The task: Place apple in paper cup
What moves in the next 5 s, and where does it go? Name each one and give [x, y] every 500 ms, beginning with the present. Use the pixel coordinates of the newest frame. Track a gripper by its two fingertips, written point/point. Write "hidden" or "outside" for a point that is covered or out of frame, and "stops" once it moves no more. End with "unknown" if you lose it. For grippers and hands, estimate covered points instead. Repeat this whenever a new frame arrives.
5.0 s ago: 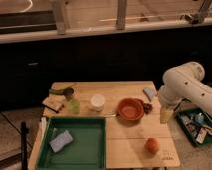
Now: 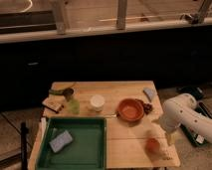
robot's right gripper: [171, 145]/[154, 124] [172, 146]/[154, 125] [173, 146]/[154, 127] [173, 147]/[154, 128] [173, 147]/[154, 128] [173, 147]/[153, 128] [174, 147]/[153, 129] [174, 147]/[153, 129] [174, 147]/[153, 130] [174, 147]/[154, 131] [174, 147]/[153, 132]

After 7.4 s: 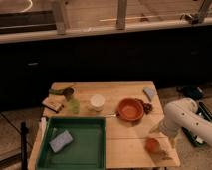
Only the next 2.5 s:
red apple: [152, 146] [154, 145] [155, 145] [156, 144] [157, 144] [158, 143]
robot's right gripper: [174, 149]/[150, 135] [170, 151]/[146, 137] [163, 152]/[147, 143] [156, 149]/[154, 147] [158, 149]/[154, 147] [160, 145]/[156, 143]

